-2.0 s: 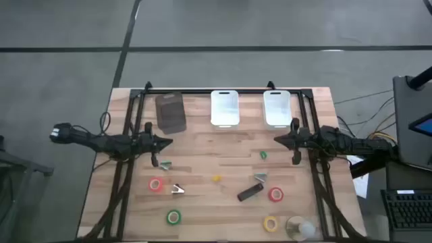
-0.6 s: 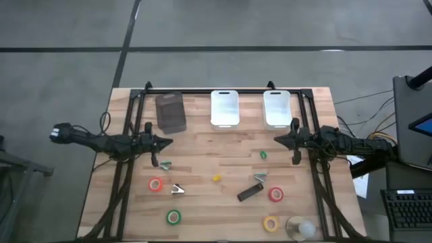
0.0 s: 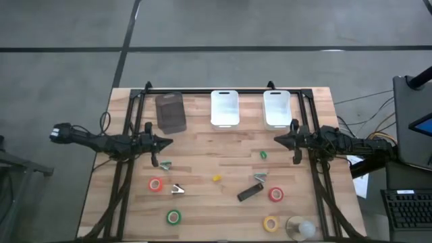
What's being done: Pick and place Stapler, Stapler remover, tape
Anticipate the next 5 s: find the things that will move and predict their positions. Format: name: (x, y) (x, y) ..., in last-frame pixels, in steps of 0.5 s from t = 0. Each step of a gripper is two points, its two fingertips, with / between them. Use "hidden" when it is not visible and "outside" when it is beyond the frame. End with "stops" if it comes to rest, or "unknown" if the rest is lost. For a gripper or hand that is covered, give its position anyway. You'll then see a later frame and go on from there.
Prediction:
red tape roll: (275, 194) (275, 194) (275, 194) (275, 194) (275, 194) (275, 194) hidden hidden hidden (252, 159) (240, 135)
robot's right gripper: (274, 139)/(274, 139) (276, 145)/(276, 145) (264, 160)/(263, 158) (244, 174)/(242, 164) (260, 181)/(262, 172) (275, 190)/(279, 181) (278, 193)/(281, 184) (277, 192)/(279, 185) (276, 190)/(277, 188) (263, 170)/(264, 169) (241, 131)/(242, 130)

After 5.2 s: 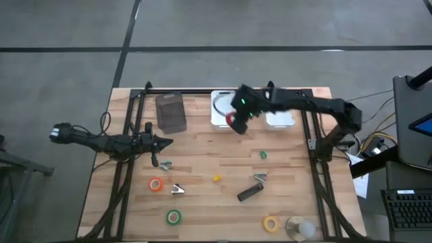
red tape roll: (232, 119) (224, 97) hidden (227, 103) stops
robot's right gripper: (234, 116)/(235, 114) (226, 98)/(227, 96) (226, 100)/(227, 99) (227, 102)/(228, 100) (226, 103)/(229, 99) (225, 103)/(229, 99) (226, 111)/(229, 106) (237, 135)/(238, 130) (250, 179)/(251, 173) (262, 204)/(264, 196) (267, 216)/(269, 206)

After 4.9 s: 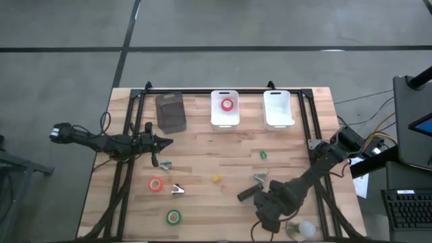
yellow tape roll: hidden hidden hidden hidden hidden hidden hidden hidden (227, 153) (224, 118) hidden
robot's right gripper: (268, 215)/(270, 206) (270, 222)/(271, 213) (271, 223)/(272, 213) (271, 220)/(273, 212) (271, 217)/(272, 213) (267, 216)/(267, 214) (263, 211)/(264, 209) (245, 190)/(245, 188) (233, 163)/(233, 161) (224, 116)/(225, 114) (229, 96)/(230, 95)

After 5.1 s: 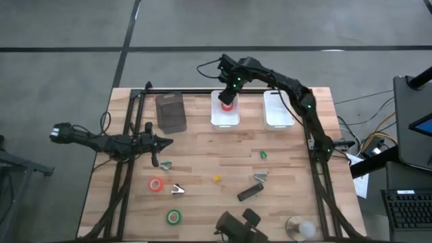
robot's right gripper: (229, 96)/(230, 95) (227, 99)/(229, 98) (228, 100)/(229, 99) (226, 100)/(229, 97) (227, 97)/(231, 92) (222, 104)/(222, 104) (221, 119)/(221, 119) (242, 130)/(242, 130) (261, 135)/(261, 135) (268, 136)/(268, 136) (268, 140)/(268, 140)

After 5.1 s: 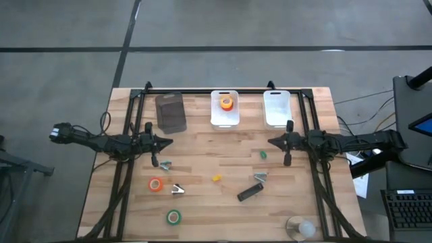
orange tape roll: (155, 184) (155, 184) (155, 184) (155, 184) (155, 184) hidden hidden hidden (177, 171) (192, 148) (205, 123)
robot's left gripper: (173, 141)/(173, 142) (173, 139)/(173, 140) (172, 137)/(172, 137) (176, 155)/(177, 158) (157, 175)/(161, 182) (149, 175)/(154, 182) (152, 179)/(155, 184) (155, 180)/(156, 182) (177, 165)/(178, 167) (193, 144)/(194, 146) (201, 113)/(203, 114)

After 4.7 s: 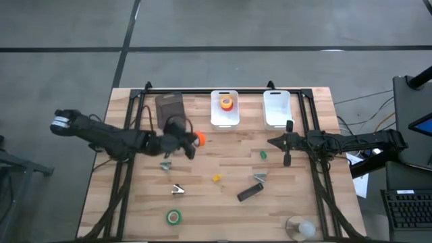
orange tape roll: (198, 138) (209, 113) (224, 109) (225, 113) stops
robot's left gripper: (196, 132)/(198, 134) (208, 109)/(209, 110) (221, 107)/(222, 108) (222, 111)/(223, 112) (219, 111)/(222, 114) (219, 110)/(224, 115) (203, 134)/(205, 141) (179, 171)/(180, 179) (172, 199)/(172, 208) (174, 208)/(175, 217) (174, 209)/(175, 216)

